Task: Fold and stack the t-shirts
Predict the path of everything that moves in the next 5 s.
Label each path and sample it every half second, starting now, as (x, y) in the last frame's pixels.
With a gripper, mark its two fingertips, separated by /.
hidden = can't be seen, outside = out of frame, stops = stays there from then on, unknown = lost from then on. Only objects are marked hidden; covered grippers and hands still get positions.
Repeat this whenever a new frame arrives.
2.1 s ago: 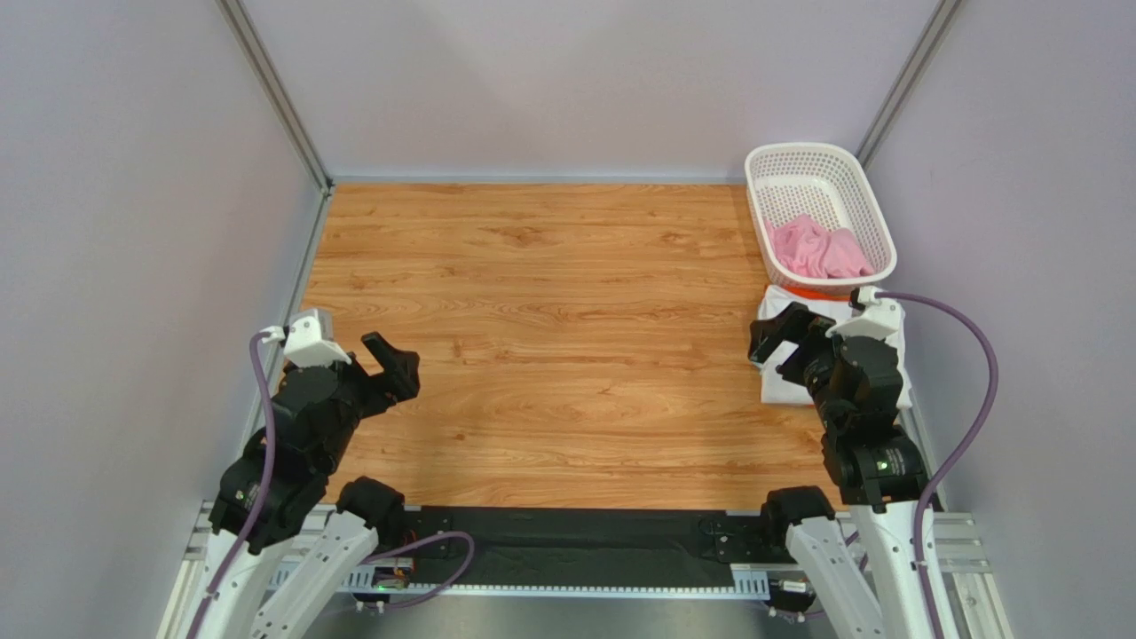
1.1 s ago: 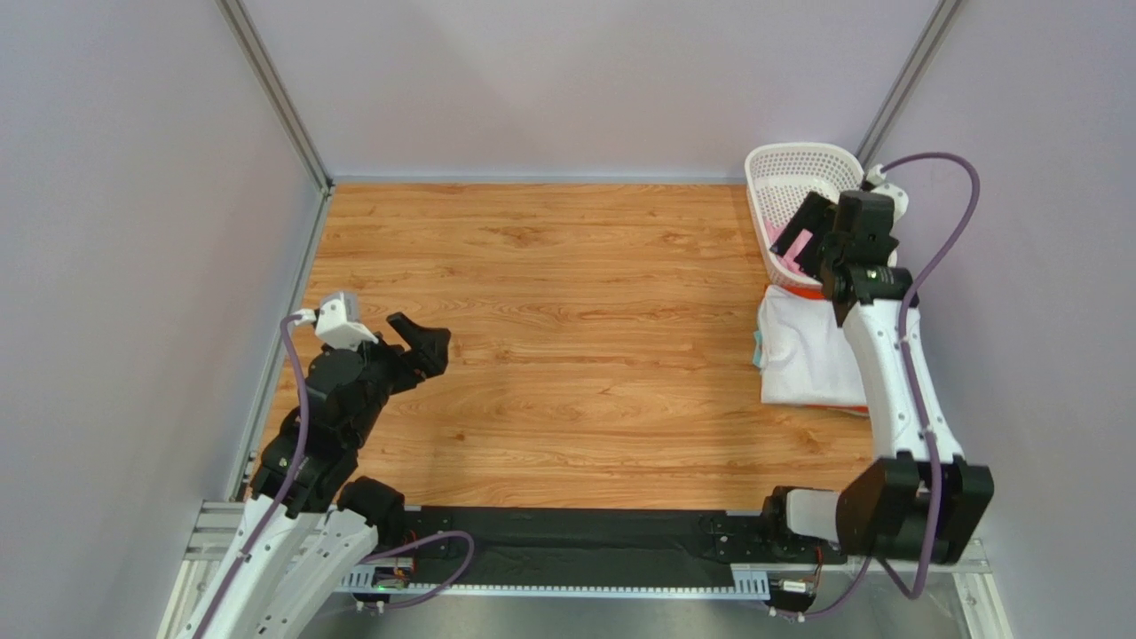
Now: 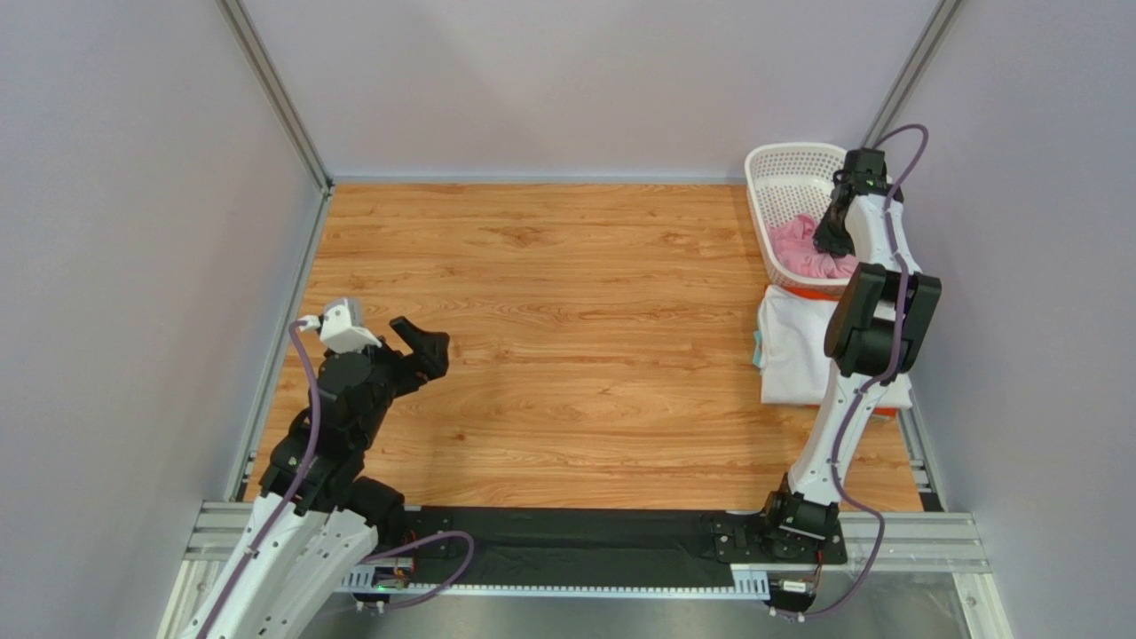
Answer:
pink t-shirt: (820, 250) (811, 227) (693, 200) (577, 293) (619, 380) (619, 380) (619, 380) (618, 380) (609, 384) (607, 386) (594, 382)
robot's left gripper: (401, 351)/(444, 333) (411, 354)/(453, 339) (417, 369)/(457, 354) (409, 385)/(448, 366) (435, 406)/(475, 386) (495, 409)/(534, 397) (530, 390)/(557, 385) (541, 382)/(541, 382) (516, 384)/(516, 384) (506, 388)/(506, 388) (498, 385)/(498, 385)
robot's right gripper: (830, 256)/(831, 257) (827, 201)/(827, 201) (724, 146)/(724, 146) (621, 239)/(622, 239) (657, 351)/(704, 347) (698, 359)/(748, 364) (698, 370)/(749, 377) (673, 381)/(719, 378) (570, 410)/(611, 385) (582, 405)/(608, 388) (606, 388)/(606, 388)

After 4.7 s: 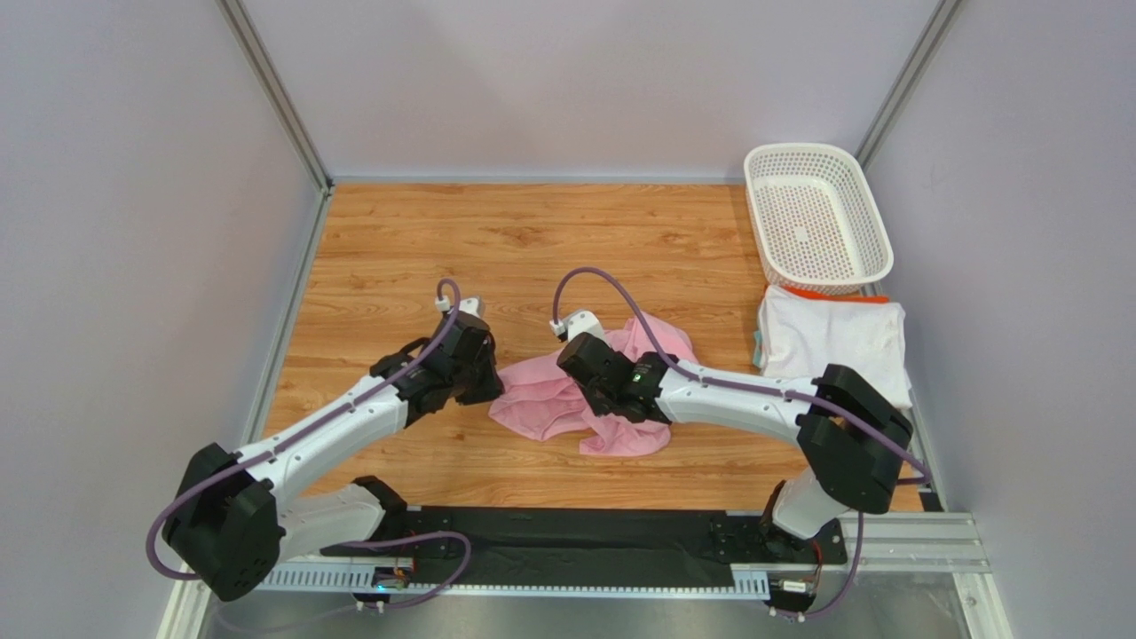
pink t-shirt: (605, 387) (585, 379) (576, 366) (551, 362) (513, 371) (511, 377) (520, 380) (520, 377) (521, 361) (518, 344) (513, 343)
robot's left gripper: (502, 388)/(502, 388) (487, 378)/(487, 378) (425, 305)/(425, 305) (286, 275)/(286, 275) (337, 198)/(337, 198) (413, 259)/(460, 247) (447, 336)/(495, 323) (465, 450)/(512, 443) (452, 412)/(497, 396) (432, 359)/(476, 340) (432, 411)/(474, 390)
robot's right gripper: (600, 391)/(601, 390) (626, 360)/(626, 360) (751, 289)/(751, 289) (866, 272)/(866, 272) (784, 270)/(784, 270) (690, 349)/(742, 352) (688, 347)/(738, 351) (676, 357)/(725, 360) (653, 351)/(700, 352) (652, 348)/(698, 340) (664, 361)/(708, 356)

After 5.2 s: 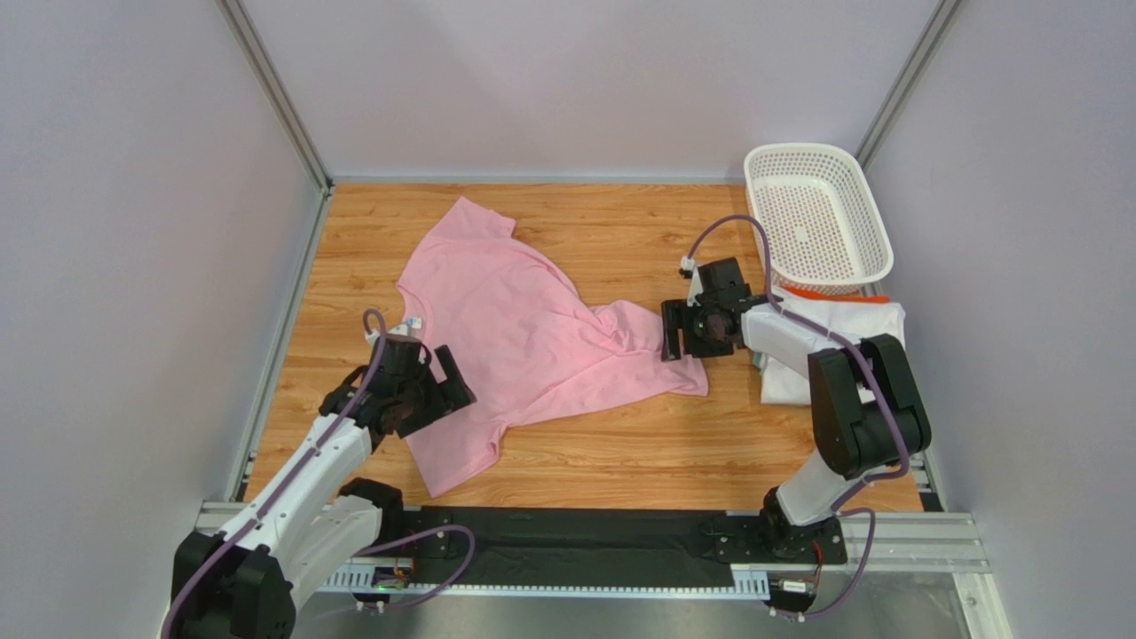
pink t-shirt: (513, 343) (513, 343) (508, 350) (513, 355) (516, 358) (520, 364) (520, 364) (526, 357) (546, 333) (559, 300) (559, 300)
robot's left gripper: (431, 419)/(473, 397) (431, 423)/(472, 400) (424, 423)/(467, 400) (419, 425)/(462, 402) (417, 429)/(460, 405) (417, 425)/(460, 401) (417, 419)/(460, 396) (417, 419)/(461, 397) (429, 365)/(471, 346) (441, 306)/(483, 289) (434, 422)/(476, 402)
robot's right gripper: (665, 356)/(696, 353) (672, 354)/(673, 354) (670, 411)/(673, 410) (692, 419)/(701, 419) (687, 448)/(693, 447) (684, 489)/(711, 489) (669, 423)/(709, 423) (669, 404)/(672, 404) (696, 335)/(697, 336) (683, 315)/(718, 321) (681, 356)/(727, 366)

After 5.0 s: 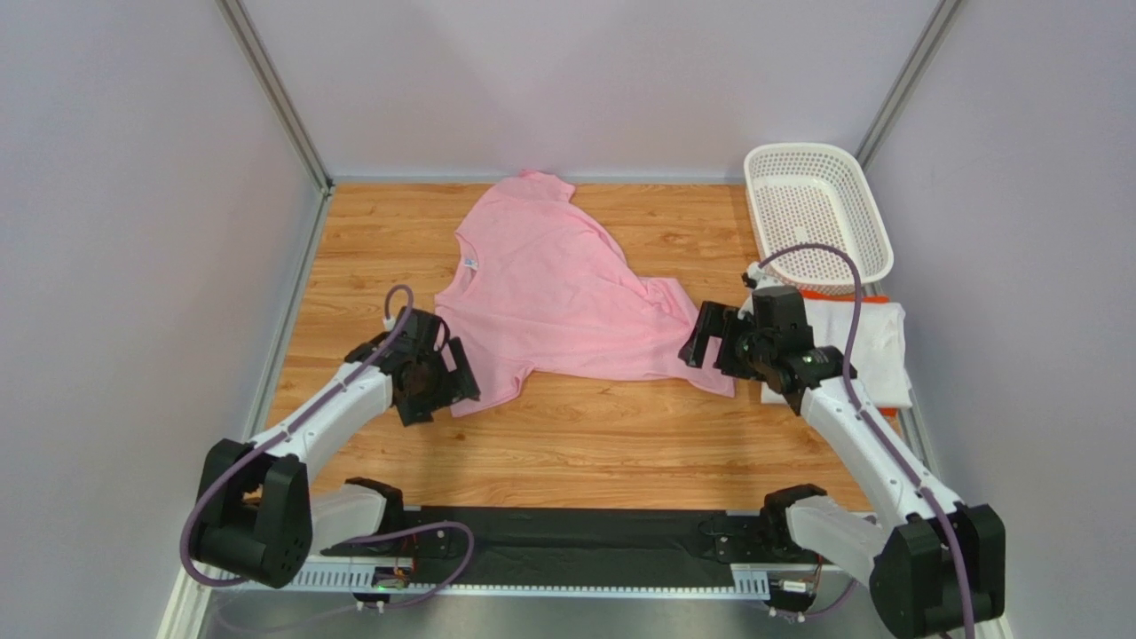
pink t-shirt: (559, 300) (559, 300) (554, 304) (545, 311) (543, 311) (549, 308) (536, 323) (502, 332) (532, 269) (545, 157) (544, 221)
robot's left gripper: (432, 415)/(475, 395) (450, 413)/(473, 401) (457, 396)/(457, 396) (430, 398)/(430, 398) (431, 395)/(431, 395) (418, 331)/(418, 331) (298, 243)/(298, 243) (243, 229)/(243, 229) (360, 83)/(360, 83) (335, 47)/(335, 47) (414, 334)/(414, 334)
robot's right gripper: (682, 352)/(727, 362) (682, 376)/(726, 385) (692, 378)/(738, 390) (691, 412)/(727, 421) (692, 411)/(699, 413) (706, 333)/(706, 333) (760, 252)/(760, 252) (785, 237)/(785, 237) (729, 161)/(729, 161) (746, 108)/(746, 108) (689, 308)/(689, 308)

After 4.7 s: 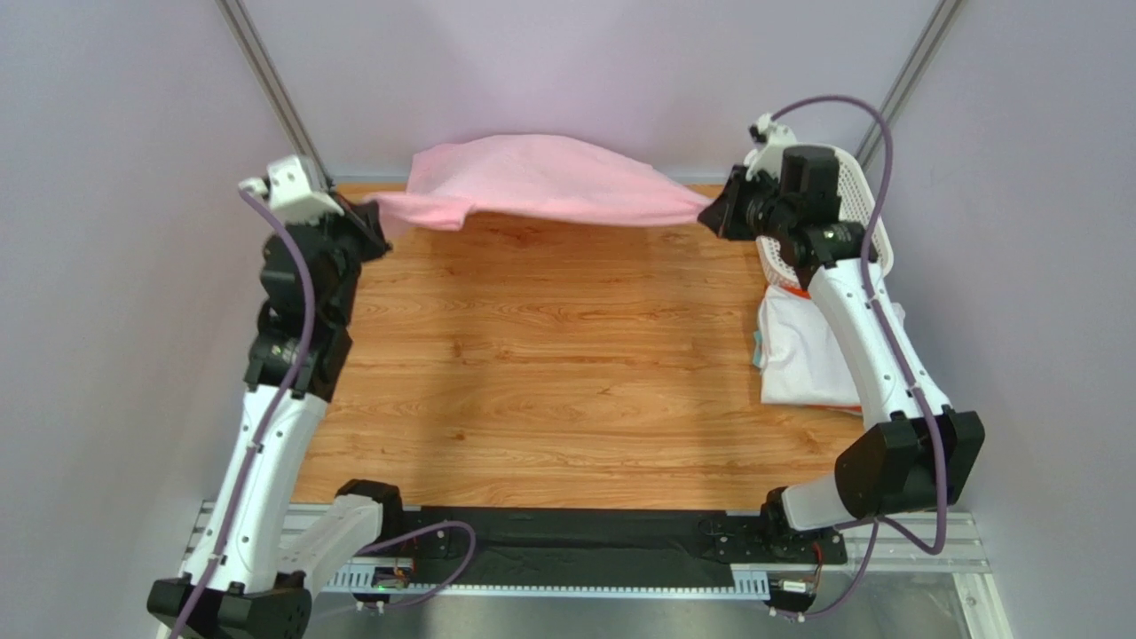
pink t-shirt: (541, 183) (546, 256) (550, 304) (550, 312) (550, 314) stops
robot's left gripper: (373, 201)/(373, 201) (428, 380)/(428, 380) (426, 412)/(426, 412) (401, 454)/(427, 413) (421, 398)/(451, 367) (446, 405)/(481, 379) (436, 428)/(473, 400) (419, 441)/(452, 405) (405, 474)/(432, 433) (408, 472)/(424, 449) (413, 468)/(429, 452)
robot's right gripper: (705, 214)/(705, 214) (686, 351)/(686, 351) (699, 390)/(700, 391) (690, 401)/(727, 419) (661, 381)/(703, 386) (657, 400)/(702, 408) (662, 406)/(708, 414) (667, 389)/(713, 396) stops

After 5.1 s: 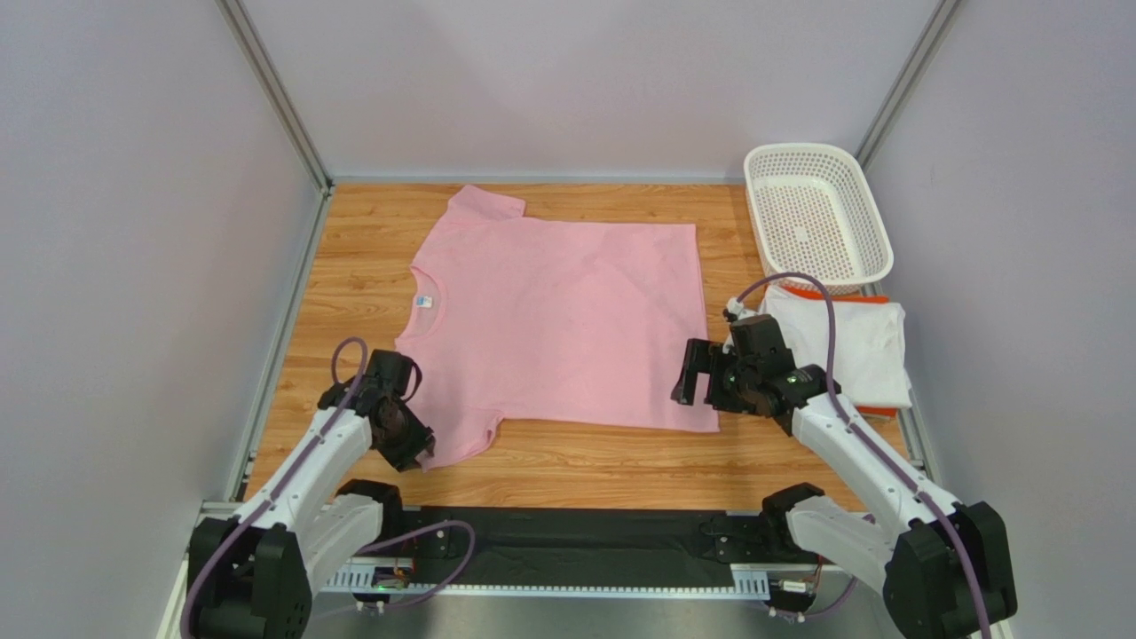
robot's left gripper: (417, 464)/(429, 452) (431, 444)/(431, 444) (438, 431)/(438, 431) (435, 429)/(435, 429) (426, 443)/(426, 443) (431, 426)/(431, 426) (437, 366)/(437, 366) (437, 323)/(437, 323) (439, 301)/(439, 301) (439, 295)/(439, 295) (421, 286)/(454, 261)
robot's right gripper: (674, 394)/(721, 401) (677, 396)/(724, 405) (694, 420)/(728, 432) (707, 420)/(709, 421) (697, 435)/(697, 435) (697, 425)/(697, 425) (700, 389)/(700, 389) (703, 363)/(703, 363) (703, 347)/(703, 347) (704, 339)/(705, 340) (688, 315)/(718, 325)

